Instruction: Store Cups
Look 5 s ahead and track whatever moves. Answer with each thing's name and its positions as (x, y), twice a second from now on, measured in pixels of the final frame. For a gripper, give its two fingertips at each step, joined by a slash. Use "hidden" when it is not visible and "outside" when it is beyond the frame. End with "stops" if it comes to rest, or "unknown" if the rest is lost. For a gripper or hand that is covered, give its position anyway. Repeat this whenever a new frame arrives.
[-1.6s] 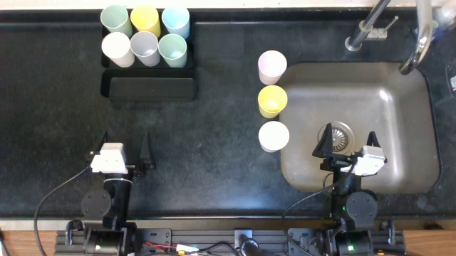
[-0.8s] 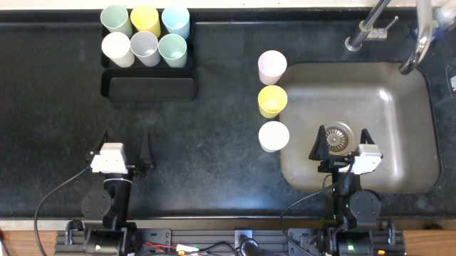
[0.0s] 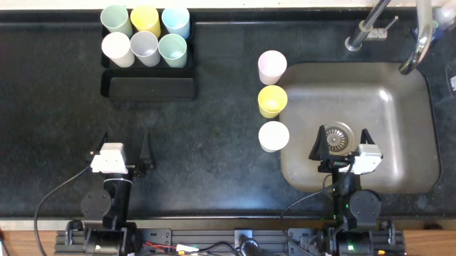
pink cup: (272, 68) (272, 68) (272, 68) (272, 68) (272, 68) (270, 67) (265, 66) (233, 46) (155, 62) (105, 75) (110, 75)
robot's left gripper: (107, 132)/(145, 132) (112, 129)/(149, 132) (174, 2)/(213, 12) (231, 53)/(266, 47) (236, 61)/(269, 53) (235, 71)/(268, 63) (245, 69)/(257, 66) (229, 57)/(229, 57) (97, 70)/(97, 70) (94, 88)/(94, 87) (98, 87)/(98, 86)

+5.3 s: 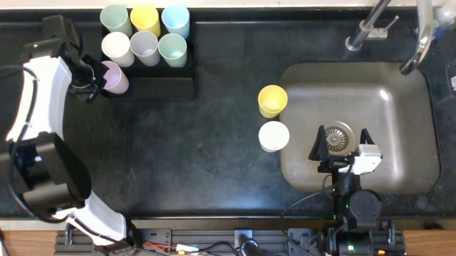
yellow cup: (272, 101) (272, 101) (272, 101) (272, 101) (272, 101) (235, 86) (148, 53) (142, 70) (142, 77) stops
robot's left gripper: (101, 88)/(102, 88) (94, 102)/(112, 74) (167, 67)/(200, 50) (235, 105)/(267, 92) (245, 108)/(263, 100) (232, 91)/(233, 91) (136, 70)/(136, 70) (135, 87)/(136, 86) (136, 90)/(136, 90) stops

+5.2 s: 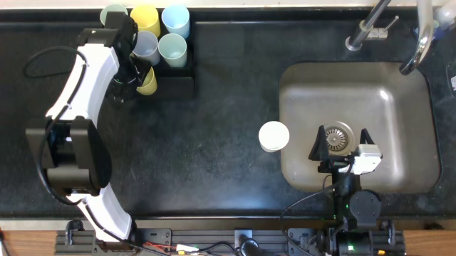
robot's left gripper: (131, 103)/(141, 79) (119, 105)/(131, 72) (92, 199)/(106, 161) (106, 130)/(144, 132) (110, 135)/(147, 137) stops
robot's right gripper: (324, 128)/(364, 131) (324, 128)/(364, 131) (324, 128)/(364, 131) (324, 128)/(364, 131) (324, 128)/(364, 131) (324, 128)/(364, 131) (324, 128)/(364, 131) (324, 128)/(364, 131) (332, 125)/(380, 125) (295, 138)/(333, 124) (285, 134)/(315, 114)

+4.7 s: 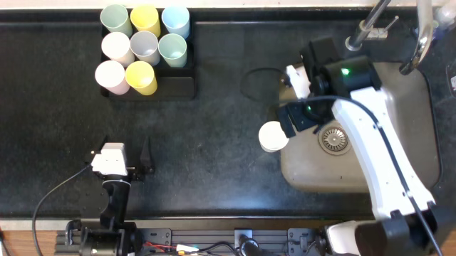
white cup: (274, 137) (274, 137) (274, 137) (272, 135) (256, 93) (183, 68) (176, 75) (176, 78) stops
robot's right gripper: (288, 131)/(321, 113) (285, 132)/(314, 112) (284, 136)/(311, 116) (287, 129)/(287, 129) (270, 84)/(270, 84) (199, 59)/(199, 59) (191, 66)/(191, 66) (189, 70)/(189, 70) (191, 74)/(191, 74) (185, 80)/(197, 68) (179, 81)/(203, 57)

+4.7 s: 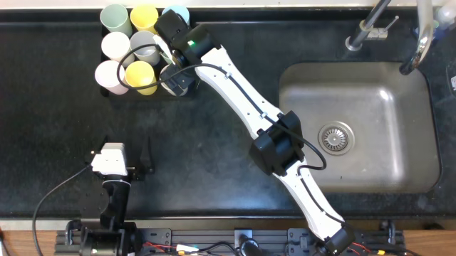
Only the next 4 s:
robot's right gripper: (179, 85)/(201, 61) (179, 63)/(206, 41) (295, 21)/(346, 11) (327, 134)/(372, 137) (337, 114)/(380, 124) (340, 120)/(378, 132) (340, 125)/(377, 137) (337, 125)/(374, 136) (325, 127)/(362, 131)

